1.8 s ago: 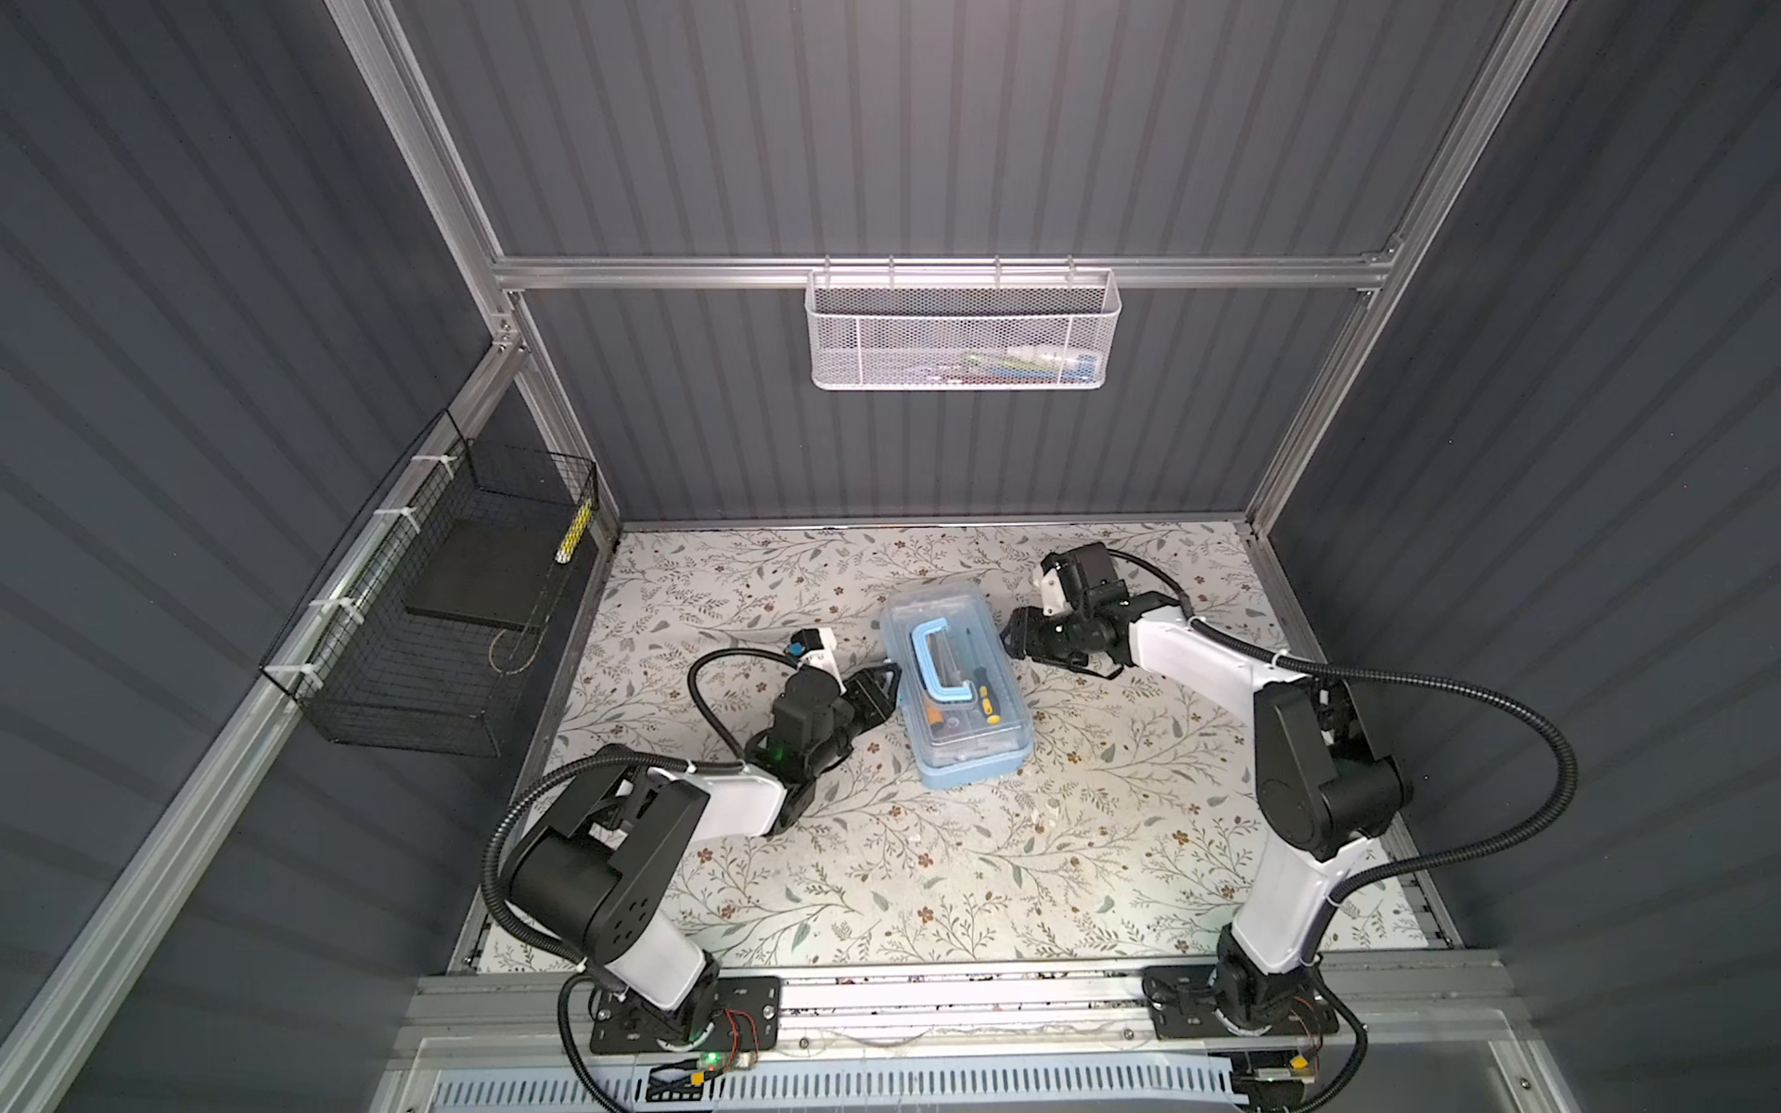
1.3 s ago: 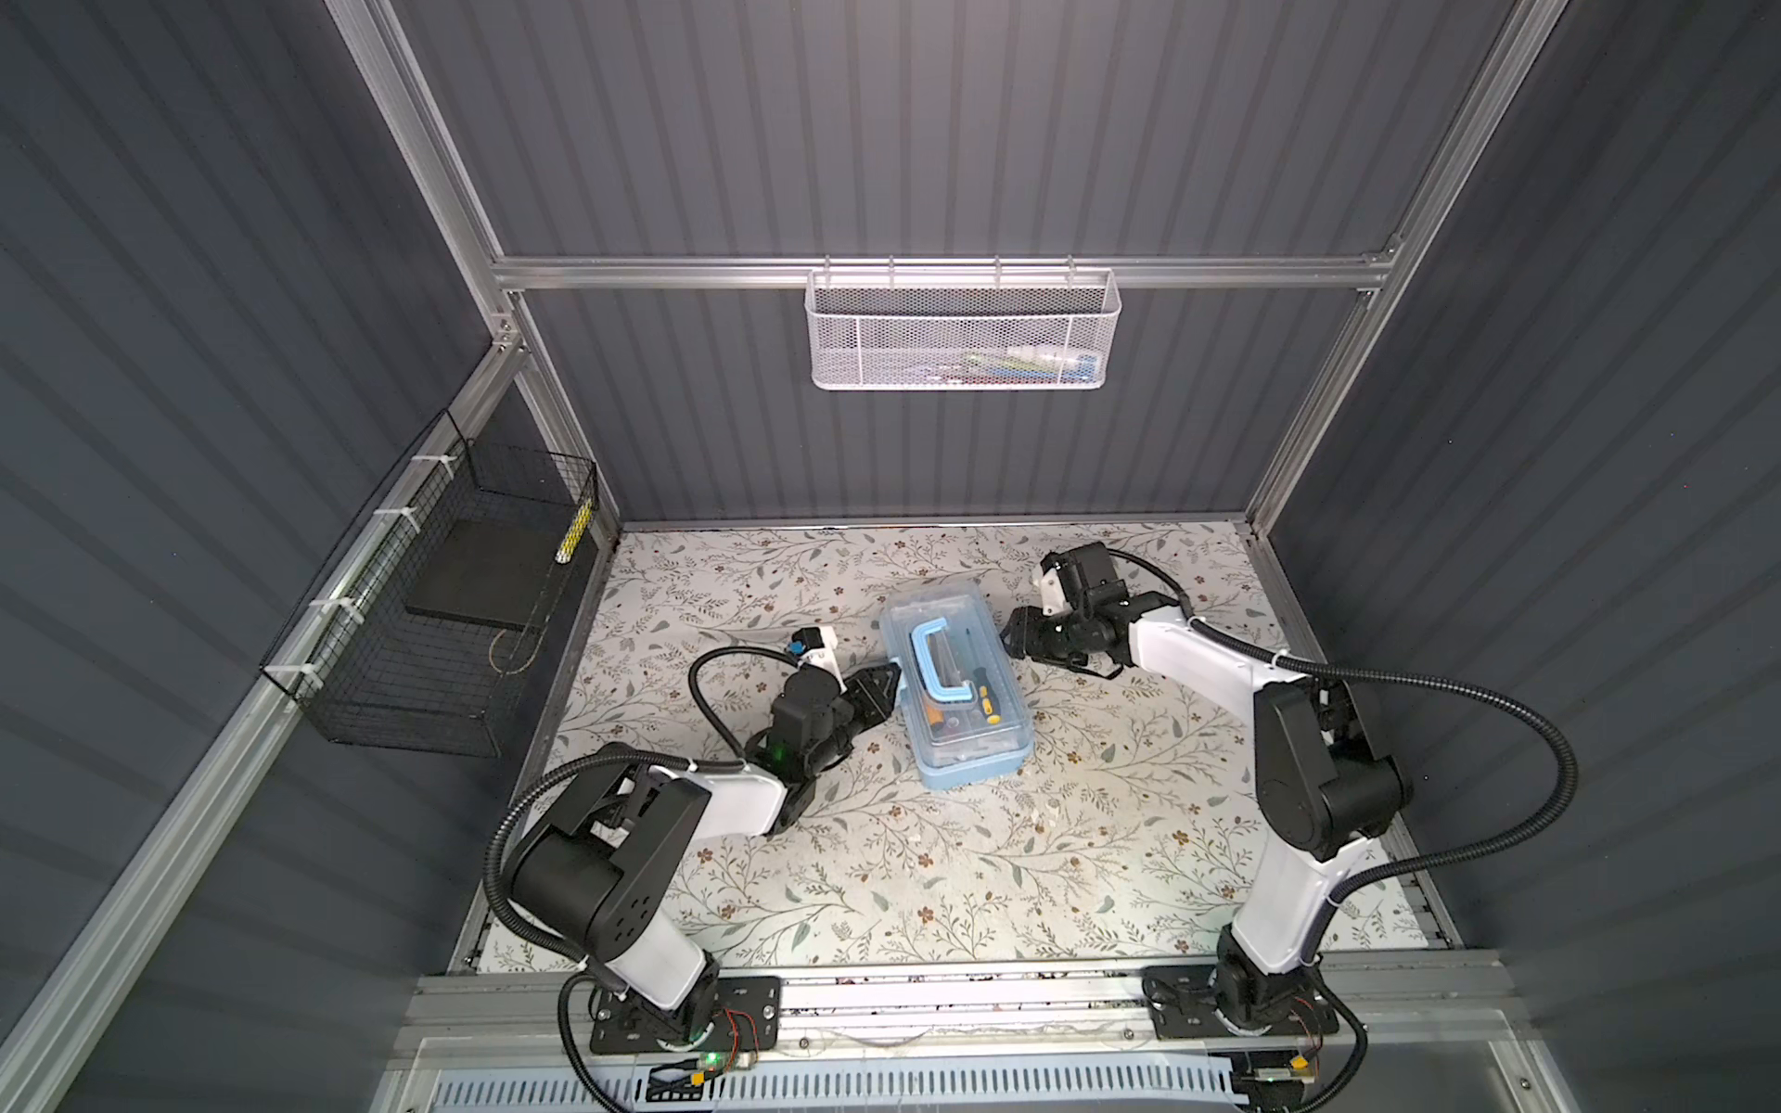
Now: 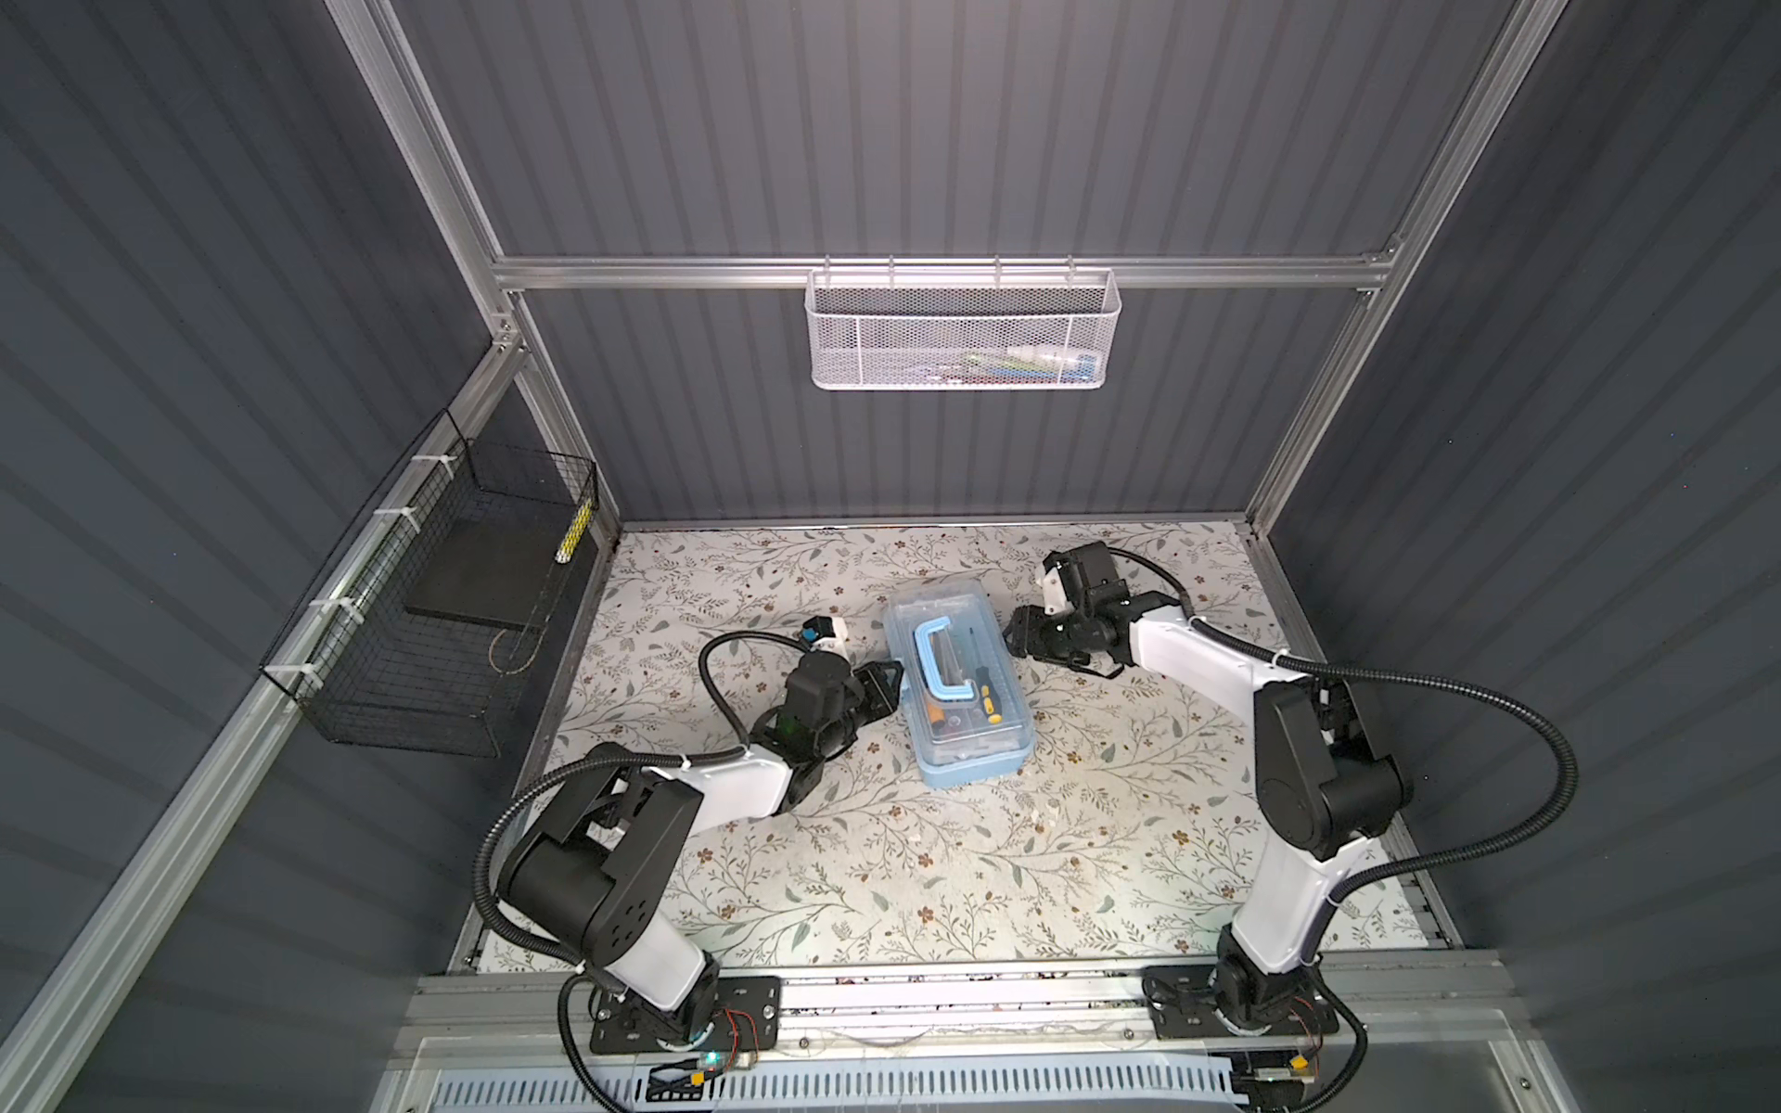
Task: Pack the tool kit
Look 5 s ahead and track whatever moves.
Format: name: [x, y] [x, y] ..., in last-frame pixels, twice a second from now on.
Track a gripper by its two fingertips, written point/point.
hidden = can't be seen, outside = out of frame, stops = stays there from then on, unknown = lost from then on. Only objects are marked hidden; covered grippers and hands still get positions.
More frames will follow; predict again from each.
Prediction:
robot's left gripper: [889, 675]/[903, 669] [890, 673]/[903, 667] [890, 684]/[902, 679] [890, 685]/[902, 680] [875, 691]/[887, 687] [877, 690]/[883, 687] [872, 699]/[887, 694] [874, 685]/[886, 683] [846, 716]/[859, 712] stops
robot's right gripper: [1000, 637]/[1030, 643] [1000, 638]/[1029, 644] [997, 639]/[1026, 646] [997, 640]/[1027, 646] [985, 648]/[1016, 652] [987, 651]/[1019, 654] [973, 628]/[1006, 627] [969, 638]/[1003, 634] [963, 634]/[997, 630] stops

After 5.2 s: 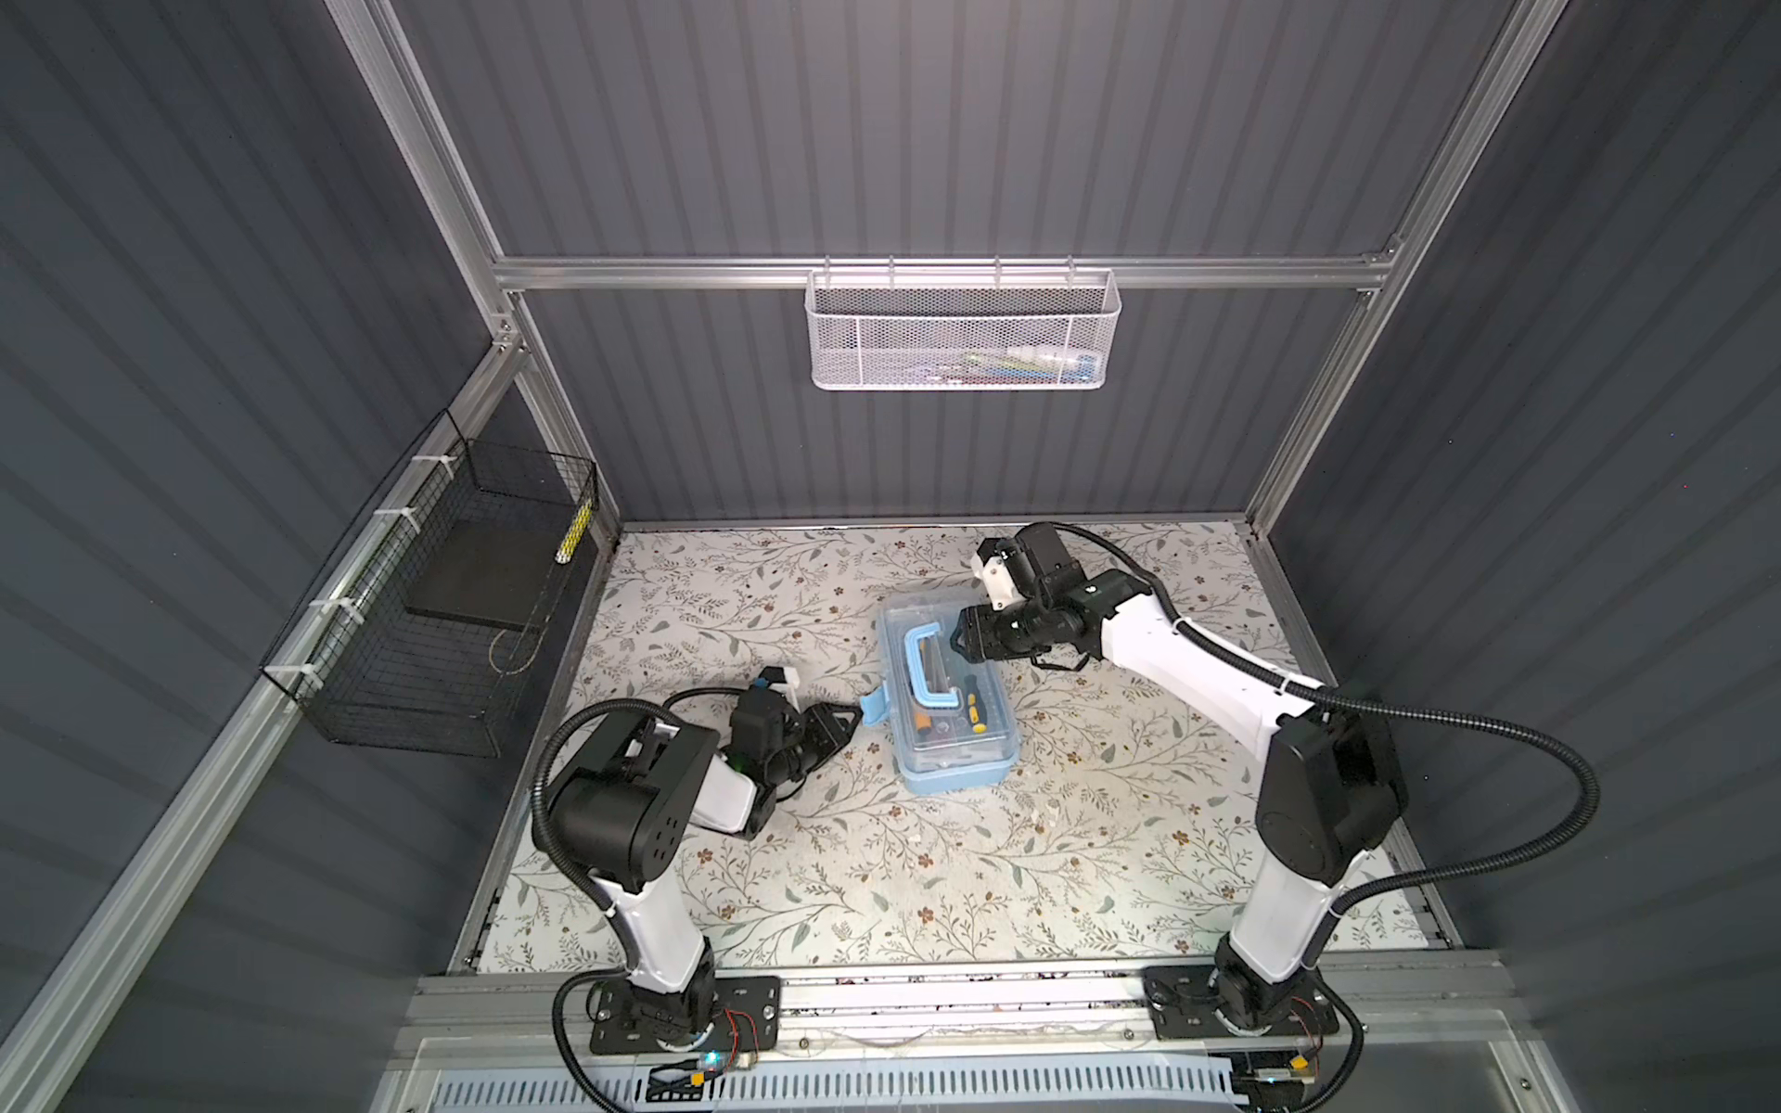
robot's left gripper: [849, 723]/[861, 712] [862, 711]/[868, 702] [865, 715]/[870, 707] [869, 711]/[873, 706] [869, 712]/[872, 708] [865, 699]/[868, 695] [859, 693]/[865, 688] [863, 691]/[868, 687] [863, 691]/[869, 687] [862, 689]/[873, 681] [871, 684]/[881, 677]

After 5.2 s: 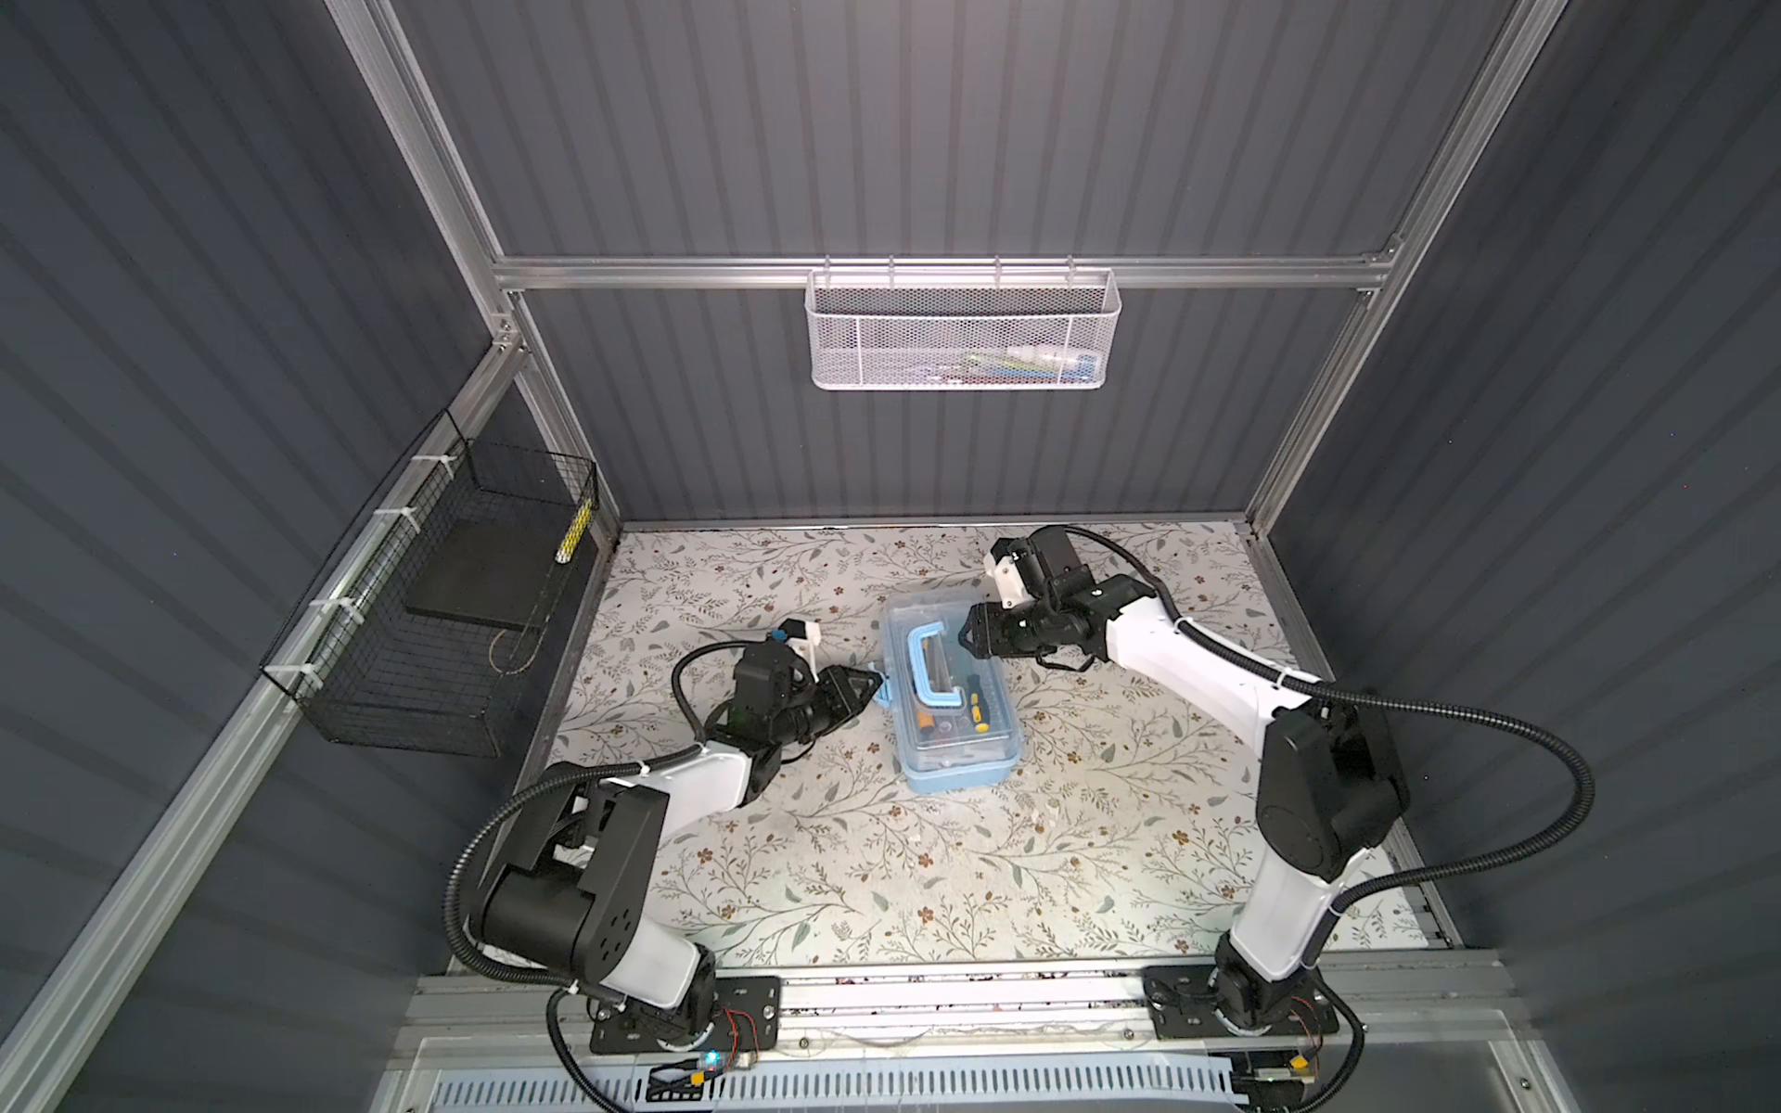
robot's right gripper: [959, 636]/[991, 635] [960, 637]/[991, 636] [959, 640]/[991, 639] [959, 641]/[991, 640] [959, 641]/[991, 641] [959, 642]/[990, 641] [953, 637]/[985, 634] [904, 668]/[925, 664] stops

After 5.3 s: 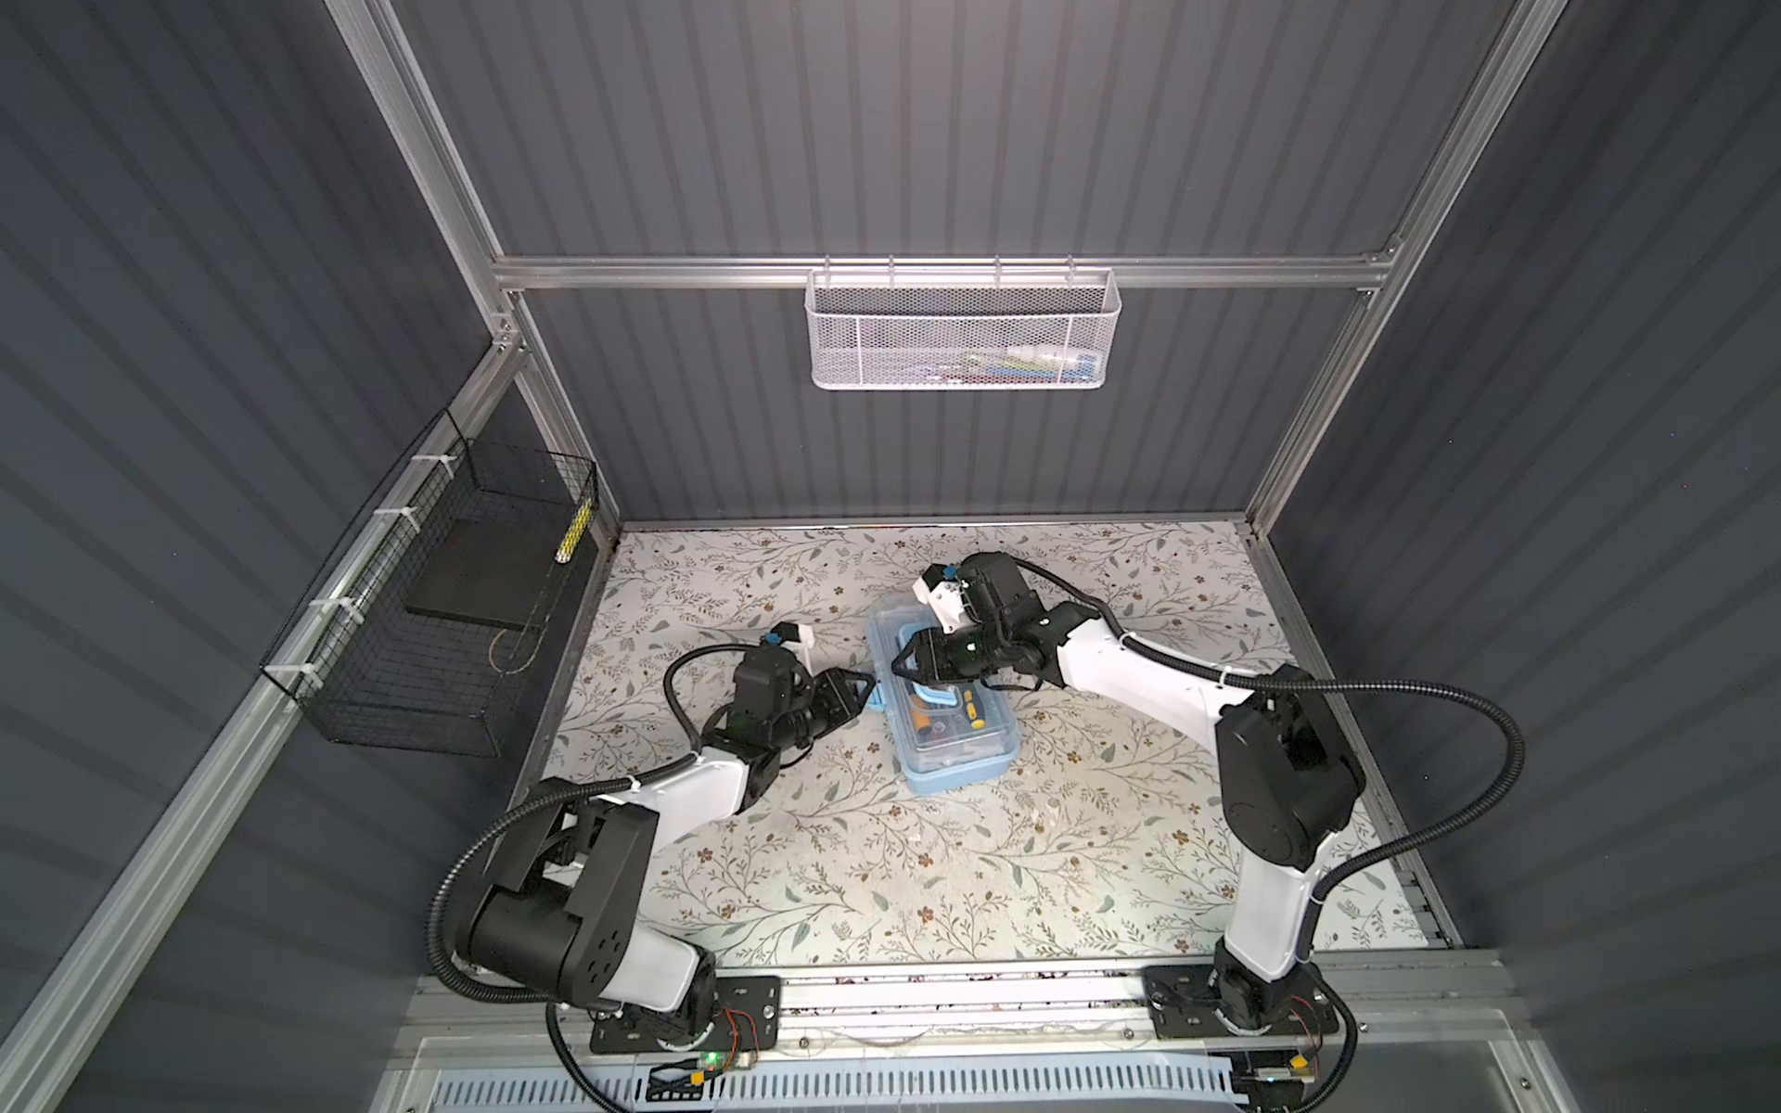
robot's left gripper: [862, 689]/[874, 681] [866, 684]/[876, 678] [872, 680]/[879, 675] [876, 689]/[885, 683] [875, 686]/[885, 679] [872, 682]/[882, 676] [872, 699]/[883, 693] [861, 699]/[880, 689] [838, 660]/[860, 650] [807, 704]/[831, 694] [823, 718]/[846, 708]
robot's right gripper: [893, 669]/[911, 668] [893, 669]/[911, 667] [893, 669]/[911, 668] [893, 669]/[911, 668] [892, 669]/[911, 668] [891, 668]/[909, 667] [886, 669]/[904, 667] [886, 668]/[906, 666] [918, 646]/[944, 646] [1001, 609]/[1032, 614] [995, 685]/[1026, 689]

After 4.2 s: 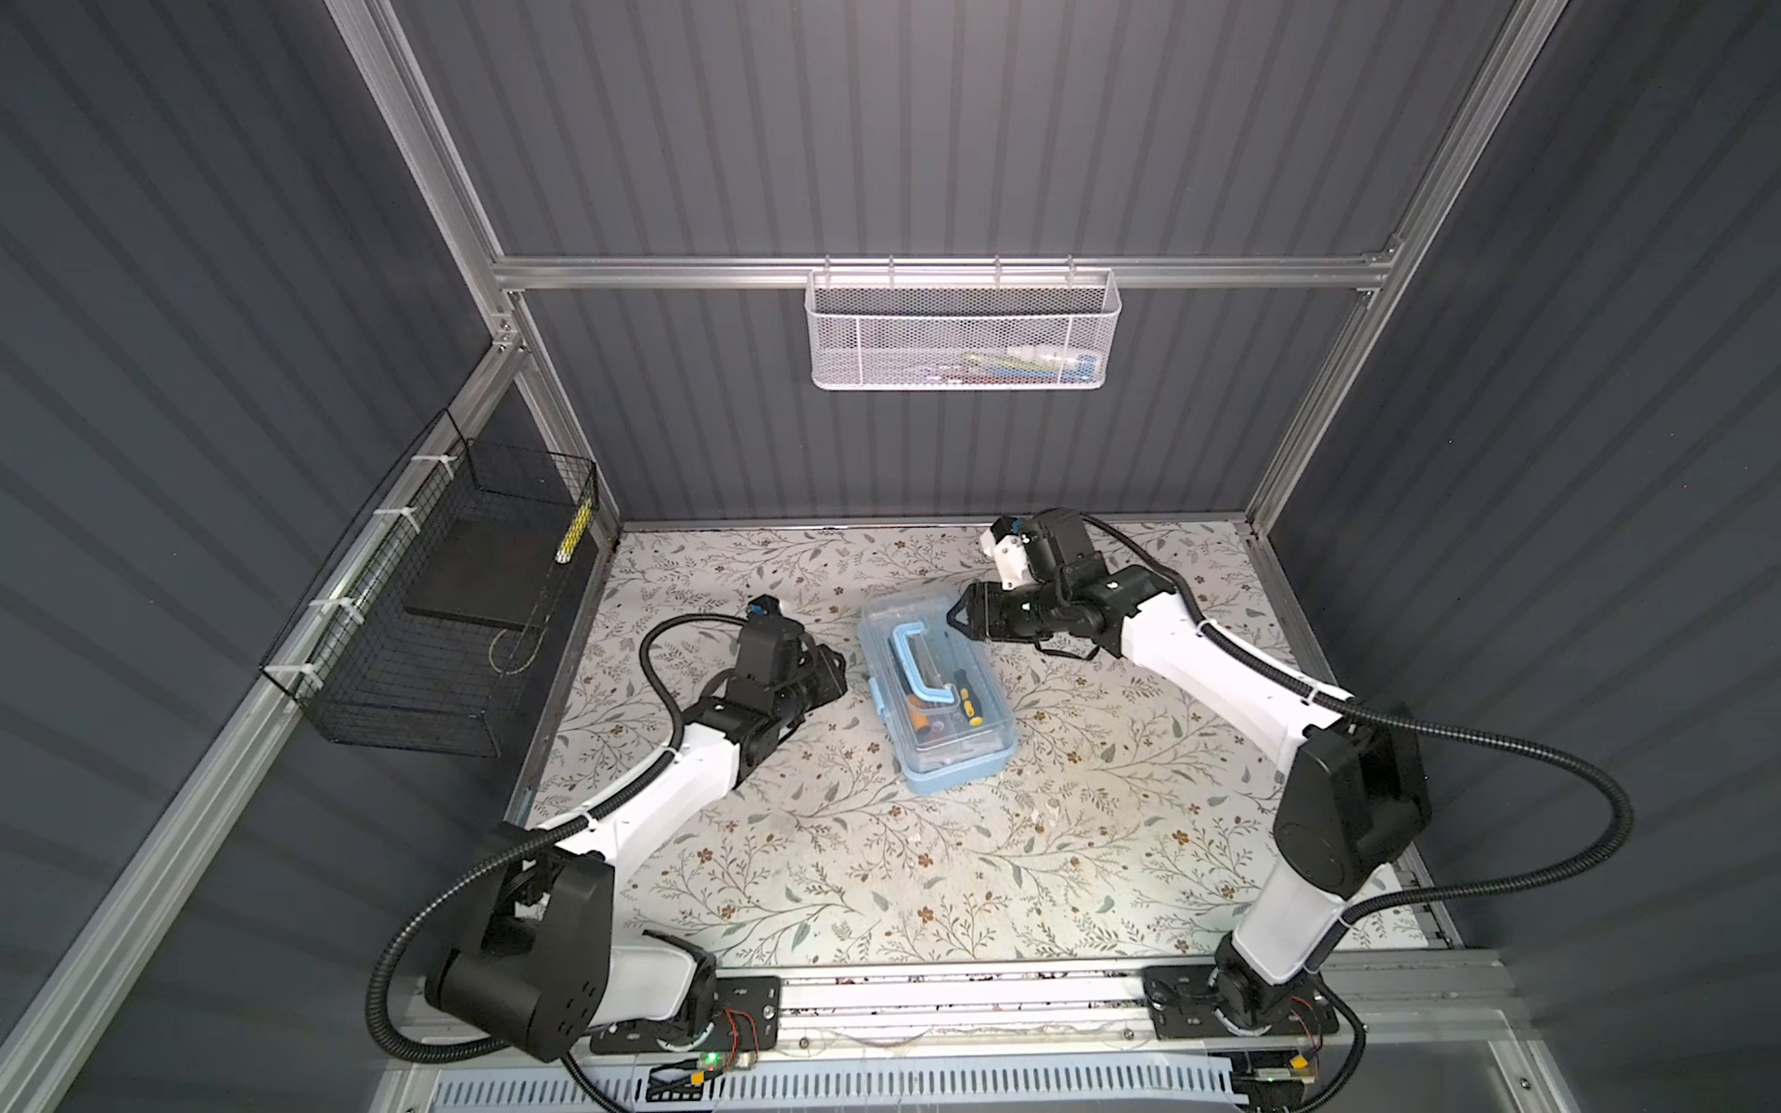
robot's left gripper: [820, 671]/[843, 660] [813, 714]/[836, 704] [826, 717]/[848, 708] [800, 687]/[823, 680] [818, 682]/[838, 676] [830, 665]/[849, 659] [821, 668]/[845, 660] [800, 663]/[826, 653] [804, 699]/[829, 690] stops
robot's right gripper: [949, 617]/[977, 619] [1010, 640]/[1042, 645] [971, 701]/[1003, 703] [981, 687]/[1012, 690] [960, 660]/[990, 663] [959, 665]/[988, 666] [959, 666]/[989, 668] [956, 667]/[985, 670] [956, 669]/[985, 672] [953, 673]/[982, 675] [953, 684]/[981, 685]

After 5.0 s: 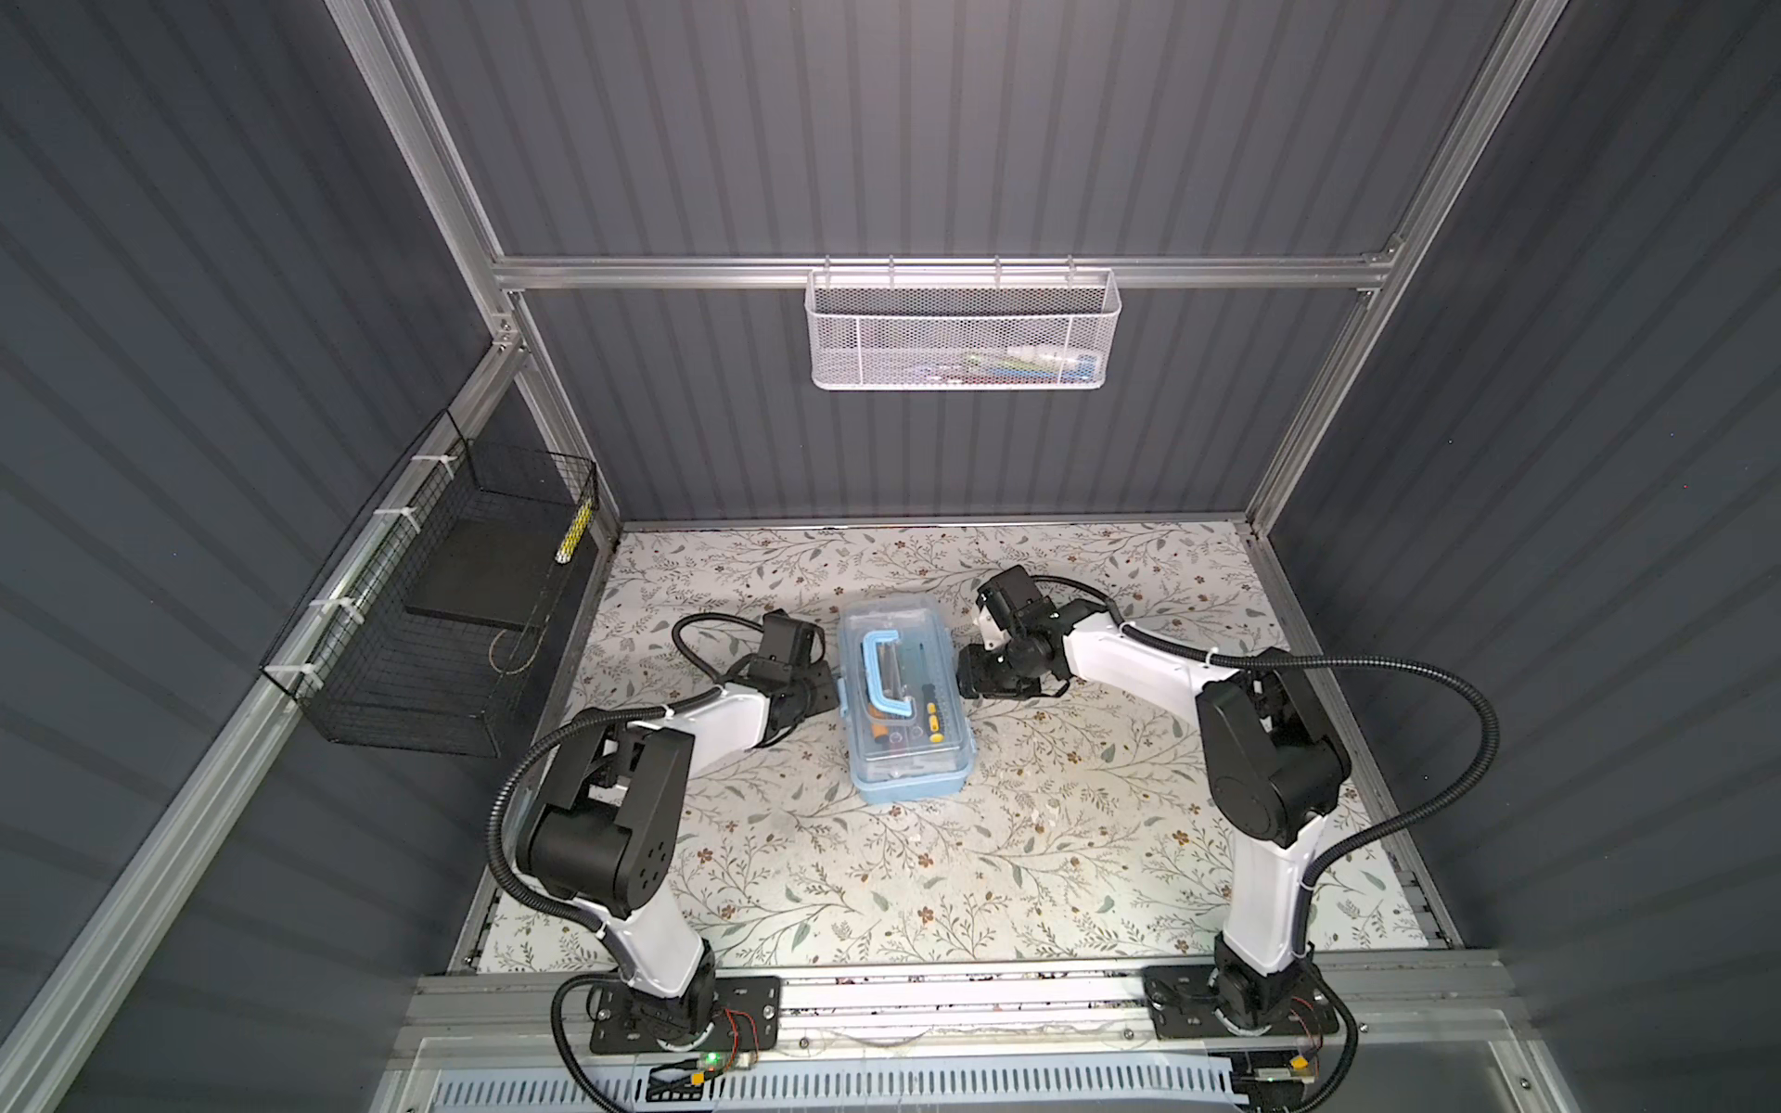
robot's left gripper: [807, 694]/[832, 686] [817, 667]/[841, 660] [811, 661]/[839, 653] [807, 631]/[838, 622] [785, 659]/[819, 648] [799, 693]/[833, 682] [806, 688]/[839, 677] [814, 687]/[846, 677] [815, 687]/[846, 677] [813, 693]/[842, 684] [822, 700]/[844, 692]
robot's right gripper: [953, 684]/[981, 685] [954, 685]/[984, 686] [956, 681]/[985, 682] [957, 669]/[987, 670] [957, 629]/[988, 630] [890, 647]/[918, 644] [864, 670]/[889, 670] [851, 672]/[873, 674] [866, 669]/[874, 671] stops

